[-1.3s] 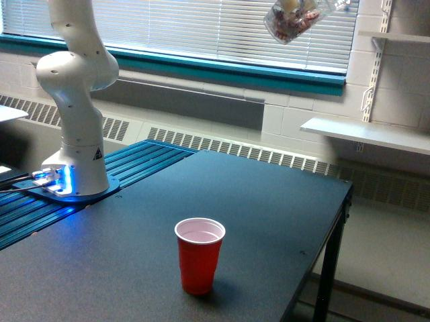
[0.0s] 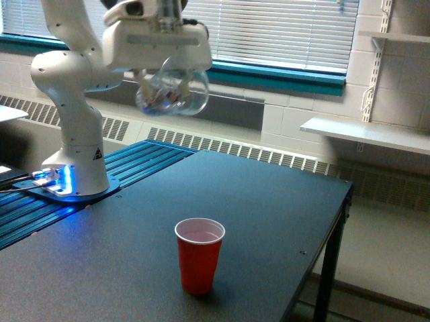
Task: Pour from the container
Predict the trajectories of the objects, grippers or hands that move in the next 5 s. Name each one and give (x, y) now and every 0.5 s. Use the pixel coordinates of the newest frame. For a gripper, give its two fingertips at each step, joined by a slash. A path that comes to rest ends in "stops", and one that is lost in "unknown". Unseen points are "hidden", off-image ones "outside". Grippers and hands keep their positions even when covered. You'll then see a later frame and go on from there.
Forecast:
clear plastic cup: (173, 89) (159, 125) (160, 147) (165, 163) (170, 170) (174, 178) (179, 184) (187, 184) (193, 180) (192, 185) (190, 187)
red and white wrapped candies: (162, 100) (147, 130) (149, 150) (155, 164) (161, 171) (167, 178) (173, 184) (179, 187) (189, 193) (189, 197) (186, 198)
gripper: (166, 98)/(169, 98) (150, 133)/(154, 133) (152, 148)/(155, 147) (163, 165)/(167, 164) (170, 168)/(174, 168) (168, 177)/(171, 176) (172, 179)/(175, 178) (179, 177)/(182, 176) (186, 173)/(189, 172) (186, 179)/(189, 178) (183, 179)/(187, 178)

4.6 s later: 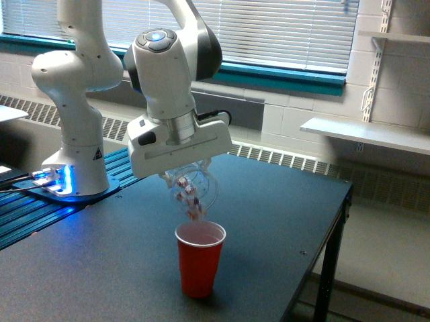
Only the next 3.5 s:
clear plastic cup: (191, 187) (189, 187) (187, 185) (182, 184) (178, 184) (183, 189) (185, 193) (188, 183)
red and white wrapped candies: (189, 197) (185, 199) (182, 190) (178, 188) (175, 189) (184, 211) hidden hidden
gripper: (185, 179)/(188, 178) (183, 179)/(186, 178) (180, 177)/(184, 176) (178, 175)/(182, 174) (173, 174)/(177, 173) (182, 176)/(186, 175) (181, 182)/(185, 181) (181, 178)/(185, 177)

